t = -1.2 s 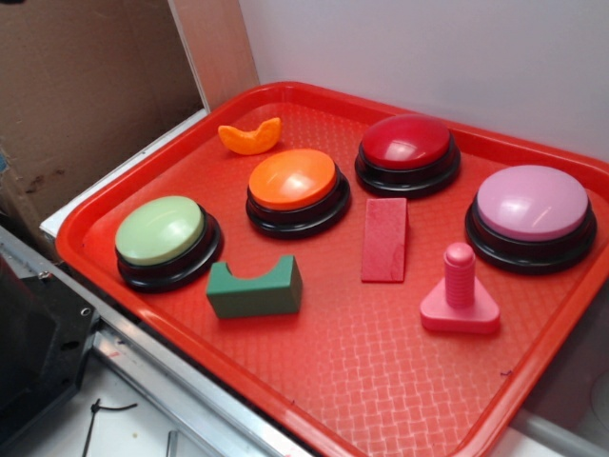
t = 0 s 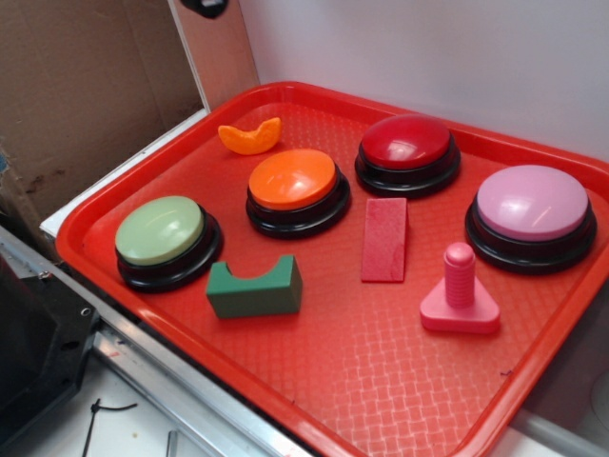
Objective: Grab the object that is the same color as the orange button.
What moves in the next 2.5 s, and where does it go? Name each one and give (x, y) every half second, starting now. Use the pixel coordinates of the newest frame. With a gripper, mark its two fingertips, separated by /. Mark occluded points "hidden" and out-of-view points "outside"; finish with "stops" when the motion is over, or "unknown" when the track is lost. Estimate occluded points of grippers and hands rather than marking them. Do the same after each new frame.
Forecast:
orange toy fruit slice: (249, 138) (249, 138) (249, 138) (249, 136) (205, 109) (108, 43)
robot's right gripper: outside/(214, 18) (246, 65)/(246, 97) (260, 116)/(257, 150) (265, 135)/(265, 159) (245, 125)/(250, 140) (115, 47)/(141, 59)

